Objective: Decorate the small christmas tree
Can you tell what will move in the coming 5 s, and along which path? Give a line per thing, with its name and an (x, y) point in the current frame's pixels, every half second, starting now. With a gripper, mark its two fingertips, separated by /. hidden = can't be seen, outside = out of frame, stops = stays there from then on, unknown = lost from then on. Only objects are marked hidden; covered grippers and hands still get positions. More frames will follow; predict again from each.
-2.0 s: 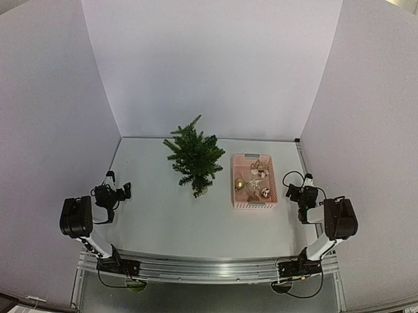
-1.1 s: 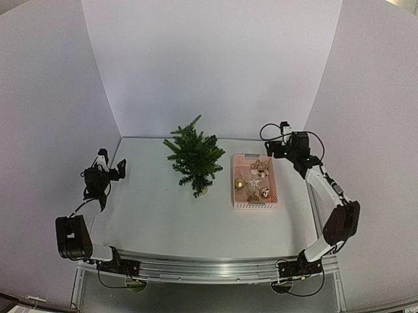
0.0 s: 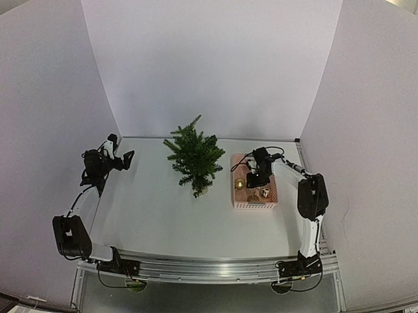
string lights with clear battery box: (253, 190) (253, 190) (253, 186) (256, 169) (265, 116) (268, 106) (267, 117) (271, 115) (269, 113) (260, 112) (249, 115)
left gripper: (134, 151)/(117, 145) (134, 151)/(117, 146) (135, 151)/(118, 146) (135, 151)/(118, 145) (135, 149)/(119, 143) (137, 139)/(122, 128) (190, 157)/(188, 133) (249, 172)/(248, 149) (266, 172)/(265, 149) (269, 174)/(268, 153) (267, 167)/(265, 152)
right gripper: (249, 187)/(259, 186) (250, 189)/(258, 188) (251, 185)/(257, 184) (255, 169)/(259, 169) (262, 119)/(267, 118) (265, 111)/(269, 108) (265, 122)/(267, 119) (269, 121)/(272, 118) (267, 118)/(270, 115) (258, 118)/(261, 114) (248, 120)/(251, 117)

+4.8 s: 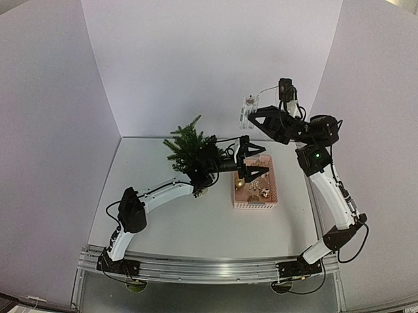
string lights with clear battery box: (249, 112) (250, 117) (267, 143) (243, 159) (218, 193) (216, 205) (215, 204) (211, 200) (205, 200) (199, 201) (196, 202)
left gripper: (269, 170)/(266, 149) (265, 163)/(264, 156) (235, 126)/(234, 125) (177, 93)/(176, 91) (142, 112)/(141, 111) (135, 124)/(134, 123) (132, 126)/(131, 125) (132, 127)/(131, 126) (135, 127)/(134, 126) (139, 128)/(137, 126) (145, 124)/(144, 123)
right gripper: (248, 117)/(251, 114) (248, 123)/(251, 120) (266, 151)/(270, 147) (243, 164)/(245, 161) (217, 196)/(221, 193) (216, 212)/(219, 207) (215, 209)/(219, 205) (213, 202)/(216, 199) (210, 203)/(216, 197) (207, 204)/(216, 194) (230, 172)/(240, 164)

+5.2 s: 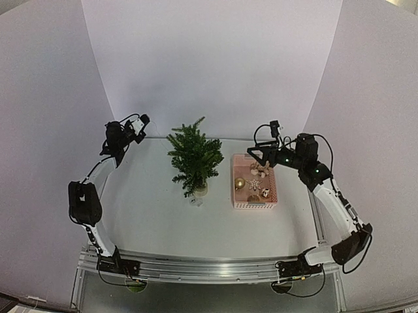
left gripper: (149, 121)/(148, 120) (163, 120)/(163, 119) (182, 125)/(181, 124) (193, 128)/(193, 127) (199, 131)/(198, 130) (200, 132)/(199, 130) (195, 129)/(195, 128) (196, 130)/(196, 129) (200, 132)/(199, 131) (202, 135)/(201, 134) (203, 136)/(202, 135)
right gripper: (247, 151)/(255, 145) (238, 118)/(243, 115) (224, 127)/(229, 125) (206, 137)/(210, 133) (204, 144)/(206, 137) (205, 148)/(206, 141) (210, 146)/(211, 142) (213, 135)/(215, 132) (208, 136)/(211, 132) (206, 139)/(208, 134) (207, 143)/(208, 140)

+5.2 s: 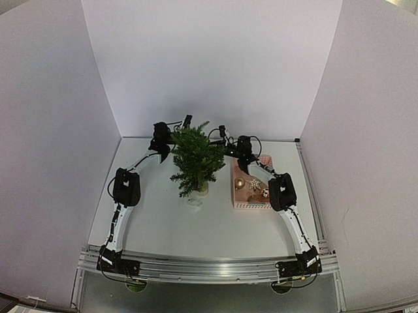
left gripper: (203, 136)/(202, 135) (193, 142)/(194, 133) (189, 143)/(190, 131) (182, 144)/(183, 132) (174, 146)/(173, 136) (163, 156)/(158, 148) (152, 175)/(149, 169) (152, 173)/(150, 171) (153, 145)/(152, 143) (164, 117)/(164, 116) (182, 99)/(182, 98)
right gripper: (208, 145)/(208, 143) (216, 135)/(216, 134) (221, 136)/(222, 134) (228, 138)/(229, 137) (232, 143)/(232, 142) (232, 142)/(233, 141) (231, 143)/(231, 142) (231, 143)/(231, 142) (231, 143)/(231, 142) (233, 139)/(233, 138) (237, 140)/(237, 139)

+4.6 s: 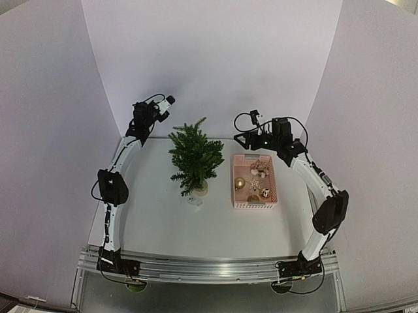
left gripper: (168, 113)/(168, 112) (187, 94)/(187, 93) (196, 96)/(195, 95) (201, 108)/(201, 107) (206, 121)/(206, 119) (212, 133)/(212, 132) (209, 154)/(209, 153) (196, 153)/(196, 152) (187, 156)/(187, 154) (183, 162)/(183, 161) (184, 164)/(184, 162)
right gripper: (234, 138)/(234, 136) (238, 142)/(238, 140) (236, 142)/(237, 141) (235, 142)/(236, 141) (234, 142)/(235, 141) (233, 142)/(234, 141) (233, 142)/(234, 141) (231, 142)/(232, 140) (229, 142)/(230, 141) (228, 143)/(228, 142) (226, 144)/(226, 143)

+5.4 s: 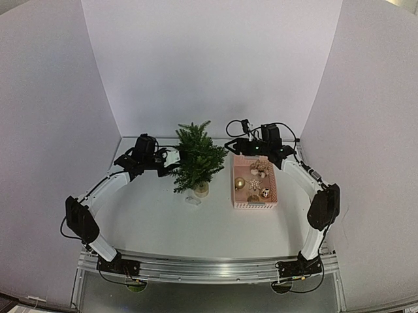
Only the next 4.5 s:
left gripper: (184, 165)/(182, 158) (179, 169)/(174, 150) (170, 163)/(160, 144) (153, 153)/(137, 140) (152, 160)/(136, 151) (154, 163)/(139, 155) (156, 164)/(141, 156) stops
right gripper: (224, 145)/(225, 144) (224, 145)/(225, 144) (230, 144)/(231, 143) (246, 149)/(248, 147) (250, 162)/(254, 161) (254, 165)/(258, 164) (257, 168)/(261, 167) stops

